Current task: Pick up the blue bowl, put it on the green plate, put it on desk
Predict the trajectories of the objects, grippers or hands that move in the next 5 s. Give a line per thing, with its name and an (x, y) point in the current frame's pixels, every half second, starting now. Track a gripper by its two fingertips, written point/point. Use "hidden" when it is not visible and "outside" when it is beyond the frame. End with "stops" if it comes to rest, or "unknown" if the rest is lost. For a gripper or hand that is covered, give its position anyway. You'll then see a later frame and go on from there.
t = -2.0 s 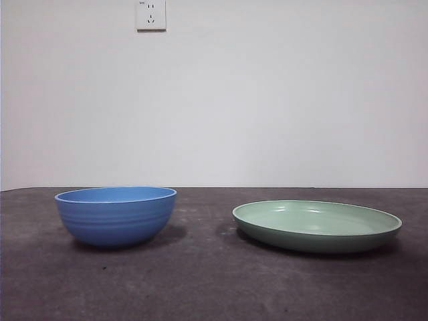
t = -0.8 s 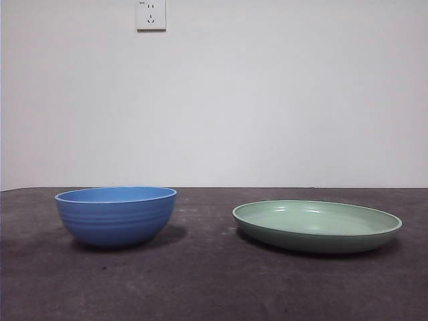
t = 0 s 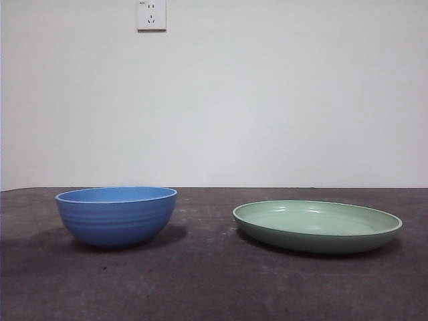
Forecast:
blue bowl: (116, 217) (116, 217) (116, 217) (116, 217) (116, 217) (113, 217) (169, 145) (268, 131) (304, 205) (308, 211) (308, 211)
left gripper: outside outside (1, 57)/(26, 42) (30, 135)/(78, 123) (49, 196)/(92, 189) (64, 208)/(79, 206) (124, 140)/(130, 138) (221, 130)/(227, 127) (254, 198)/(259, 197) (251, 196)/(274, 193) (228, 95)/(256, 87)

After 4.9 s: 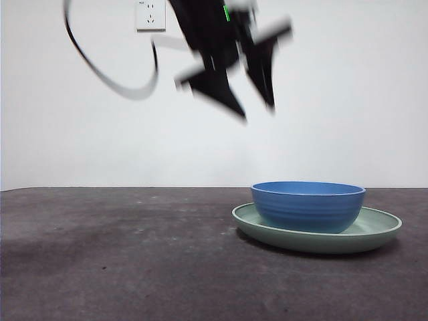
blue bowl: (308, 211) (308, 211) (308, 211) (308, 211) (308, 211) (308, 211) (307, 209) (294, 174) (235, 139) (198, 158) (189, 193)
green plate: (317, 227) (317, 227) (317, 227) (317, 227) (317, 227) (317, 227) (317, 226) (304, 190) (244, 156) (206, 176) (198, 210)
left gripper: (244, 119)/(272, 110) (168, 2)/(194, 0) (102, 45)/(126, 8) (102, 45)/(121, 3) (102, 45)/(121, 3) (100, 47)/(120, 4) (98, 49)/(118, 6) stops
right gripper: outside outside outside outside (384, 146)/(427, 159) (377, 201)/(407, 209) (377, 222)/(391, 225) (366, 184)/(373, 186) (310, 152)/(316, 155) (275, 173)/(280, 176) (266, 206)/(272, 209)

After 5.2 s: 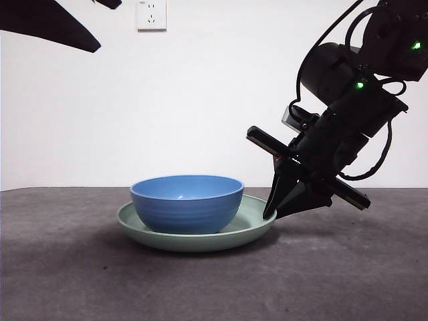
left gripper: (97, 49)/(117, 7) (96, 50)/(116, 7) (96, 50)/(116, 7) (96, 50)/(116, 7) (96, 50)/(116, 7) (96, 50)/(116, 7) (98, 47)/(115, 11) (103, 34)/(110, 24) (101, 29)/(106, 20) (88, 10)/(94, 2) outside
right gripper: (265, 217)/(270, 220) (263, 217)/(271, 222) (260, 197)/(280, 210) (282, 88)/(302, 104) (327, 11)/(348, 23) (370, 0)/(392, 24) (378, 1)/(397, 24) (386, 6)/(392, 15) stops

